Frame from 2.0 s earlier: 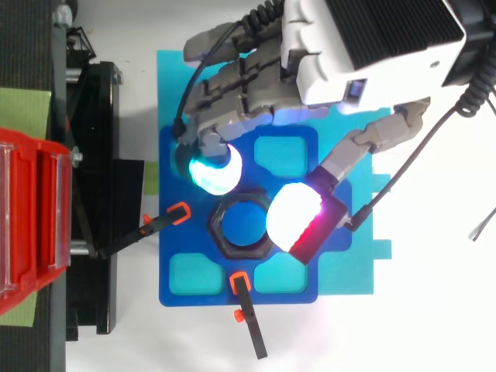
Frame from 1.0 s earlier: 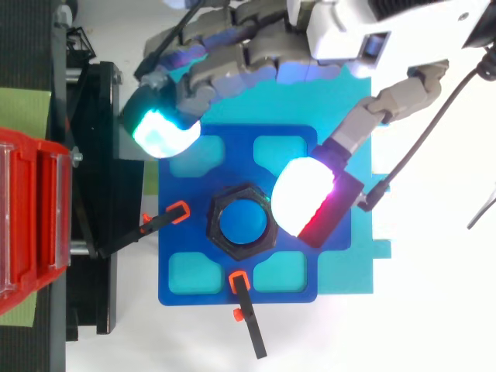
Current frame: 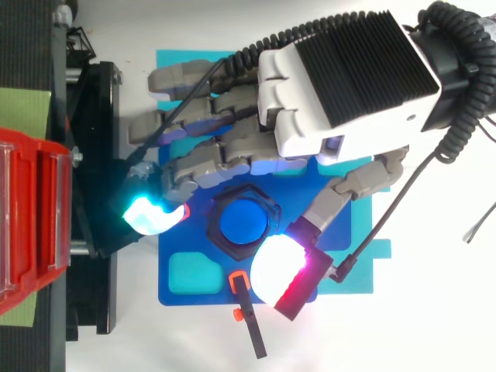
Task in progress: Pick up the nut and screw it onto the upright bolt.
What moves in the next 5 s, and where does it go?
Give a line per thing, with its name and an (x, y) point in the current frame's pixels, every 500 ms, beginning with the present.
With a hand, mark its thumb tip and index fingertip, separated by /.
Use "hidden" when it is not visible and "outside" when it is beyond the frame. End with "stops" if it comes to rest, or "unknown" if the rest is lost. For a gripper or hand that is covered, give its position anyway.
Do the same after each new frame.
five-fingered robot hand: (271, 287)/(150, 220) (276, 274)/(166, 211) (278, 269)/(177, 204) (279, 261)/(191, 195) (282, 240)/(211, 176) (287, 210)/(233, 155) (281, 250)/(176, 185) (275, 296)/(149, 225) (277, 287)/(166, 220) (279, 275)/(181, 211) (283, 260)/(196, 198)

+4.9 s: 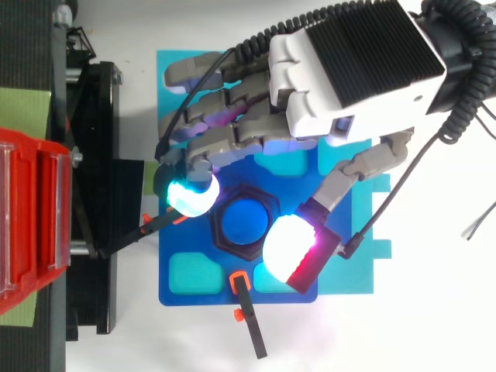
five-fingered robot hand: (282, 263)/(192, 202) (287, 247)/(212, 184) (291, 230)/(234, 170) (292, 222)/(204, 158) (283, 251)/(161, 193) (270, 288)/(149, 238) (270, 291)/(167, 244) (274, 279)/(184, 234) (279, 260)/(196, 213) (286, 233)/(216, 183) (290, 223)/(220, 174)

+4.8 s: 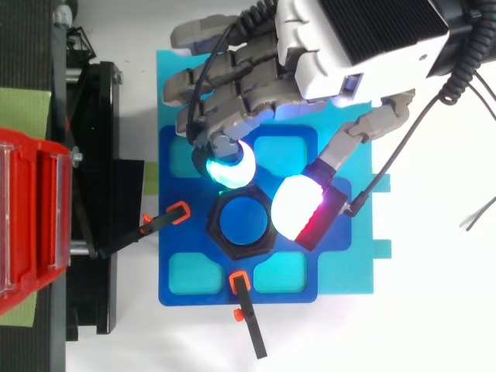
five-fingered robot hand: (290, 222)/(231, 172) (289, 226)/(204, 177) (288, 229)/(177, 183) (283, 235)/(188, 188) (277, 241)/(199, 193) (279, 233)/(203, 184) (283, 222)/(205, 170) (287, 211)/(207, 157) (285, 223)/(168, 172) (273, 254)/(176, 210) (273, 254)/(193, 208)

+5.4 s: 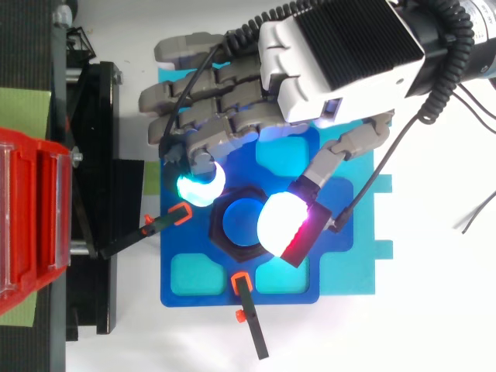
five-fingered robot hand: (275, 239)/(201, 191) (279, 228)/(219, 178) (280, 225)/(240, 174) (280, 224)/(219, 170) (280, 229)/(167, 173) (272, 259)/(157, 202) (270, 273)/(168, 217) (270, 272)/(183, 220) (272, 261)/(194, 209) (279, 240)/(207, 185) (282, 230)/(204, 174)

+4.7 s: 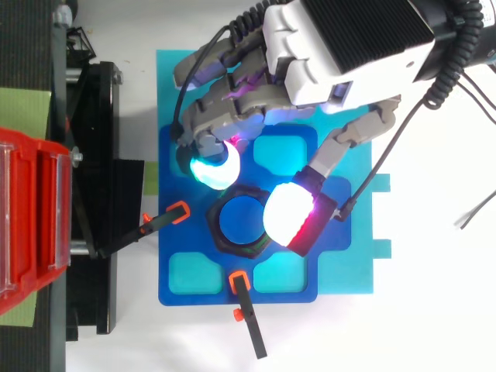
five-fingered robot hand: (282, 228)/(215, 174) (282, 232)/(196, 174) (282, 236)/(177, 175) (280, 245)/(162, 182) (273, 272)/(167, 209) (276, 269)/(187, 212) (276, 250)/(197, 197) (285, 219)/(219, 167) (287, 211)/(218, 157) (286, 241)/(188, 184) (284, 273)/(160, 214)

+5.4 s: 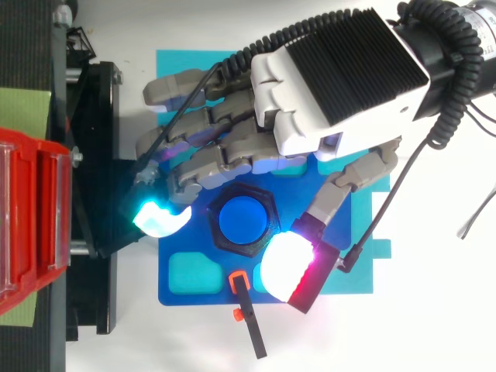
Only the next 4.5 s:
five-fingered robot hand: (281, 282)/(159, 222) (281, 277)/(165, 218) (281, 272)/(170, 213) (281, 275)/(174, 216) (281, 279)/(178, 221) (279, 277)/(177, 219) (280, 265)/(193, 204) (281, 252)/(208, 189) (283, 233)/(227, 172) (290, 222)/(237, 163)

